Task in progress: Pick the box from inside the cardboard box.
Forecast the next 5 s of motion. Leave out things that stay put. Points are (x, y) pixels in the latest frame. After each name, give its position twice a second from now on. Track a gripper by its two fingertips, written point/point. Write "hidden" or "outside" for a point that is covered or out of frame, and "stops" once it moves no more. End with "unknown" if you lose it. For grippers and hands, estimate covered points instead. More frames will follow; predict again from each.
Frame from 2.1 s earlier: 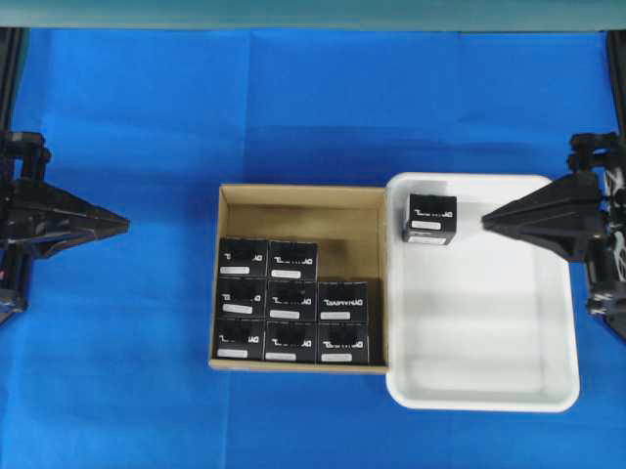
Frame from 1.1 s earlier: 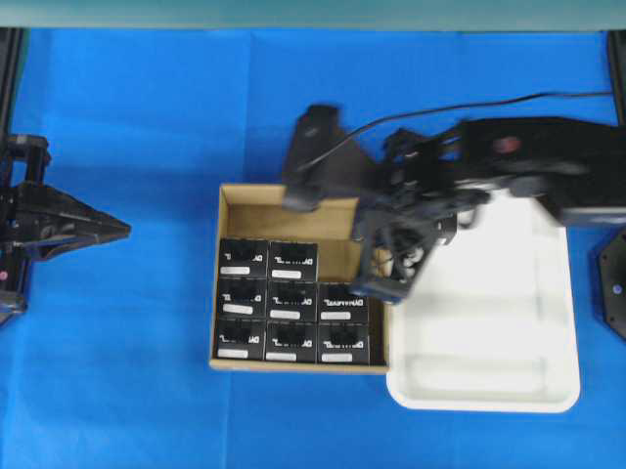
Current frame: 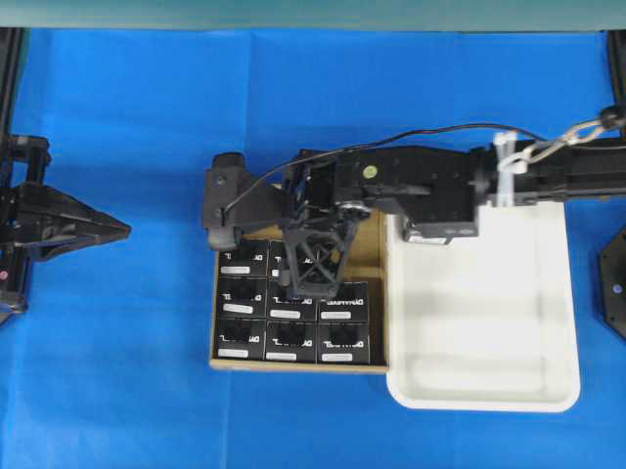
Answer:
small black box with white label: (292, 261) (292, 261) (292, 261) (292, 261) (292, 261) (295, 256) (295, 255) (304, 241) stops
robot's right gripper: (288, 279)/(289, 218) (280, 278)/(282, 220) (279, 278)/(281, 220) (272, 281)/(275, 222) (287, 289)/(288, 231) (294, 286)/(295, 228) (282, 283)/(283, 225) (292, 263)/(296, 208) (289, 267)/(291, 211) (292, 272)/(293, 218) (292, 269)/(293, 222)

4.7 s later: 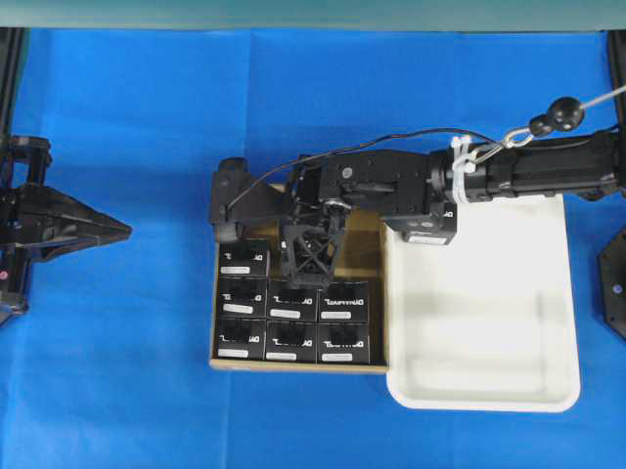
small black box with white label: (307, 240) (307, 239) (332, 219) (377, 192) (458, 203) (497, 211) (481, 216) (478, 218) stops
robot's right gripper: (291, 272)/(293, 218) (291, 265)/(292, 228) (290, 241)/(292, 201) (363, 219)/(365, 175) (461, 232)/(462, 190) (487, 249)/(486, 210) (463, 240)/(464, 204) (462, 242)/(463, 205) (460, 250)/(462, 201) (458, 245)/(460, 187) (467, 222)/(474, 159)

